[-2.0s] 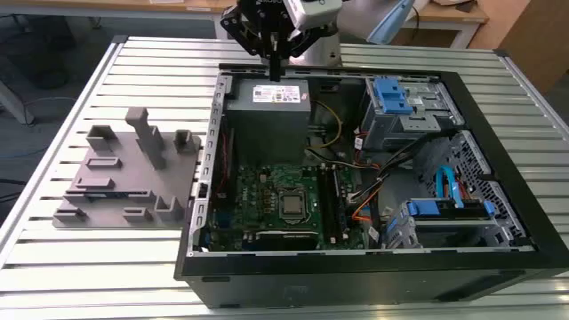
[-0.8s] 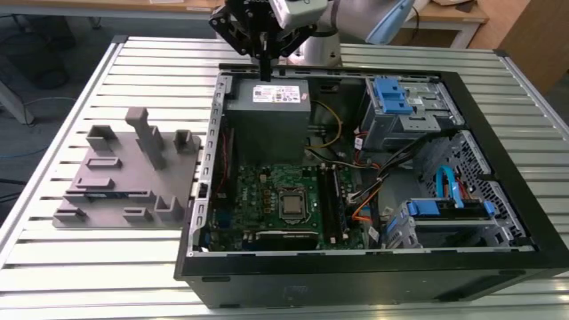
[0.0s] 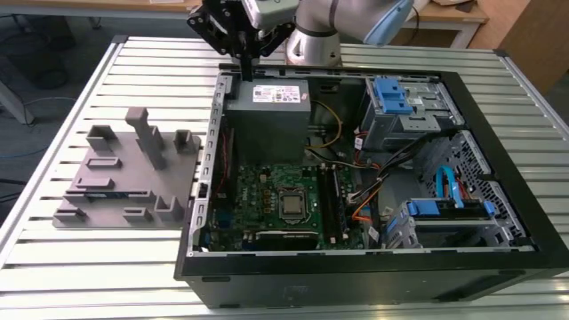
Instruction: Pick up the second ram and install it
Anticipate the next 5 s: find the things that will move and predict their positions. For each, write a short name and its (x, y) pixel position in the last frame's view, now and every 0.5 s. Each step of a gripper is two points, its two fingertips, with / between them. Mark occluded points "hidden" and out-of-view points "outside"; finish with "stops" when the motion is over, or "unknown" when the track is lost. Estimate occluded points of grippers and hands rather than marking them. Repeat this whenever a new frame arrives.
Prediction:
gripper: (250, 78)/(250, 78) (241, 78)/(241, 78) (232, 78)/(232, 78) (221, 78)/(221, 78) (207, 78)/(207, 78) (194, 78)/(194, 78) (181, 78)/(180, 78) (170, 78)/(170, 78) (162, 78)/(162, 78) (154, 78)/(154, 78) (147, 78)/(147, 78)

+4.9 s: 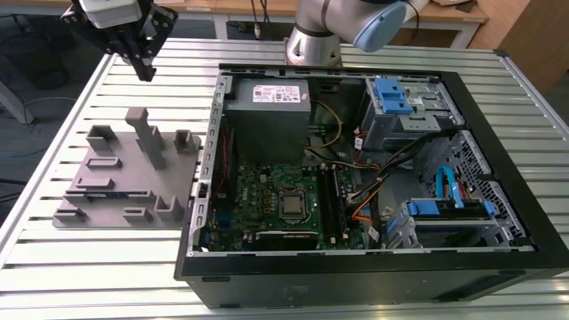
gripper: (148, 78)/(148, 78) (140, 78)/(140, 78) (131, 78)/(131, 78) (123, 79)/(123, 79) (116, 79)/(116, 79) (109, 80)/(109, 80) (105, 83)/(105, 83) (100, 88)/(100, 88) (97, 92)/(97, 92) (96, 95)/(96, 95) (95, 98)/(95, 98)

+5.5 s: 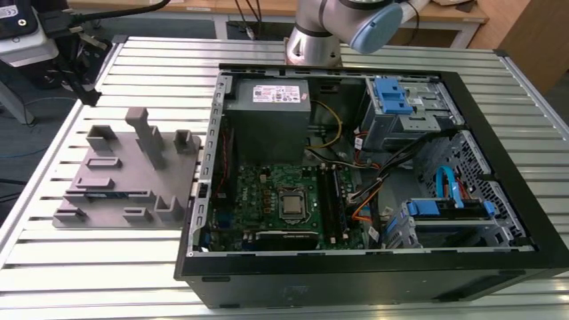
gripper: (94, 101)/(94, 101) (92, 104)/(92, 104) (90, 107)/(90, 107) (88, 109)/(88, 109) (87, 111)/(87, 111) (86, 113)/(86, 113) (85, 115)/(85, 115) (84, 117)/(84, 117) (84, 119)/(84, 119) stops

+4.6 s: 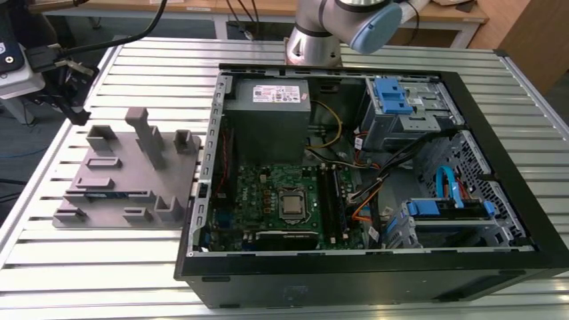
gripper: (83, 121)/(83, 121) (83, 123)/(83, 123) (83, 124)/(83, 124) (83, 127)/(83, 127) (83, 129)/(83, 129) (83, 132)/(83, 132) (84, 136)/(84, 136) (84, 141)/(84, 141) (85, 149)/(85, 149) (86, 153)/(86, 153) (95, 157)/(95, 157)

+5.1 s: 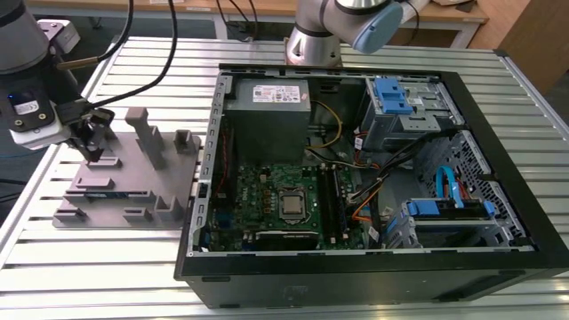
gripper: (97, 158)/(97, 158) (99, 161)/(99, 161) (100, 168)/(100, 168) (102, 175)/(101, 175) (103, 179)/(103, 179) (105, 184)/(105, 184) stops

